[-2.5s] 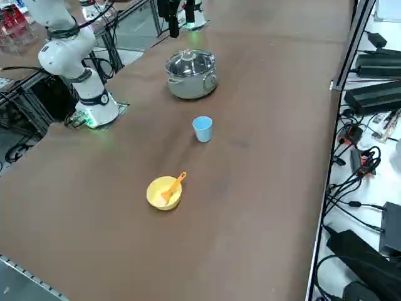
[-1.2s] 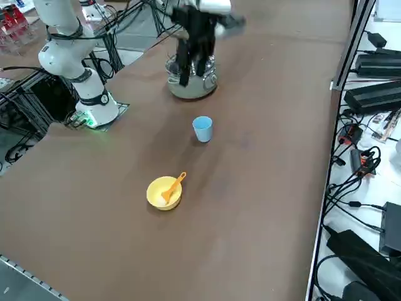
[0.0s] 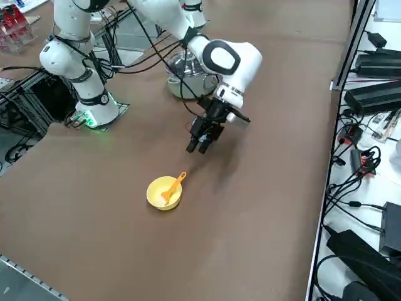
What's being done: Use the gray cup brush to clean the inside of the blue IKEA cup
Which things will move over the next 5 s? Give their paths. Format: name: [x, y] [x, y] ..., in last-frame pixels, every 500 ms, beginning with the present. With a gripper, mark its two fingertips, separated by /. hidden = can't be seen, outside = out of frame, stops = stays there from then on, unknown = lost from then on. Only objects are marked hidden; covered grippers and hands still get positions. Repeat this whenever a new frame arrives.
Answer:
gripper: [189, 151]/[201, 153] [184, 160]/[195, 163] [180, 167]/[189, 170] [178, 171]/[187, 174] [178, 173]/[186, 176] [178, 174]/[186, 177] [178, 176]/[186, 179] [177, 178]/[184, 180] stops

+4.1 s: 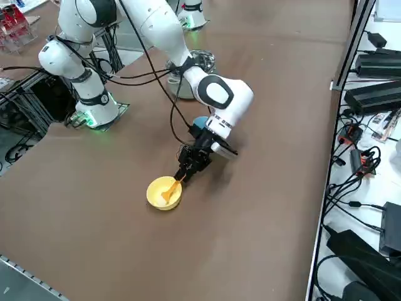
orange brush with white bristles: [171, 191] [171, 191] [170, 191] [171, 191] [173, 189] [176, 187] [183, 171] [193, 142] [202, 112] [204, 106] [202, 109]
gripper: [177, 179]/[183, 181] [178, 179]/[182, 181] [177, 179]/[181, 181] [176, 179]/[181, 180] [178, 179]/[179, 180] [183, 178]/[184, 178] [191, 160]/[191, 160] [190, 134]/[191, 134] [205, 96]/[205, 96] [218, 83]/[219, 82] [208, 94]/[209, 94]

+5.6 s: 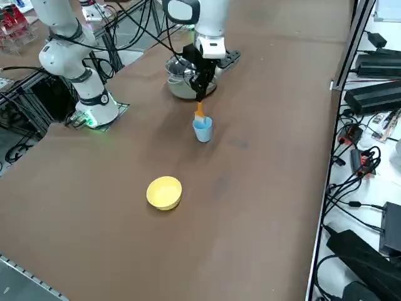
orange brush with white bristles: [200, 112] [201, 116] [202, 120] [202, 123] [201, 122] [199, 120] [200, 120] [203, 120] [205, 120] [203, 120] [200, 121]
gripper: [200, 100]/[200, 99] [199, 107]/[200, 107] [200, 114]/[200, 113] [205, 111]/[205, 111] [205, 108]/[206, 107] [200, 107]/[200, 106] [200, 110]/[201, 110] [207, 113]/[208, 112] [210, 109]/[210, 109] [204, 107]/[205, 107] [200, 109]/[201, 109]

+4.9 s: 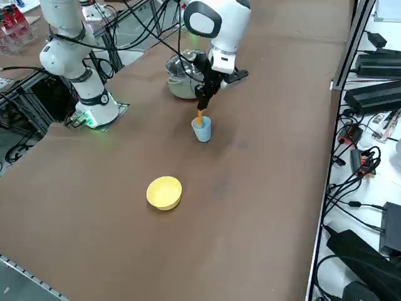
gripper: [201, 108]/[202, 108] [200, 112]/[201, 112] [207, 111]/[207, 111] [209, 107]/[210, 106] [204, 104]/[204, 104] [200, 110]/[201, 109] [206, 114]/[207, 114] [211, 109]/[212, 109] [208, 106]/[209, 106] [204, 110]/[205, 110] [207, 110]/[208, 110]

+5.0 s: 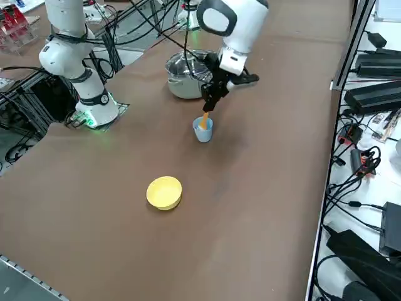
orange brush with white bristles: [203, 123] [201, 117] [193, 127] [180, 155] [167, 182] [165, 185] [162, 188] [162, 190] [167, 190] stops
gripper: [207, 110]/[208, 110] [210, 98]/[211, 98] [194, 114]/[195, 114] [183, 149]/[184, 149] [174, 167]/[174, 167] [169, 172]/[170, 172] [166, 175]/[167, 175] [165, 174]/[169, 174] [168, 168]/[182, 168] [177, 159]/[193, 159] [189, 139]/[204, 135]

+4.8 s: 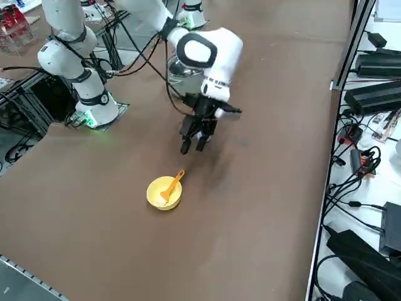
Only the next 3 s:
gripper: [183, 153]/[199, 151] [194, 118]/[210, 112] [206, 85]/[220, 73] [200, 66]/[214, 53] [193, 54]/[208, 39] [178, 48]/[194, 33] [171, 42]/[187, 27]

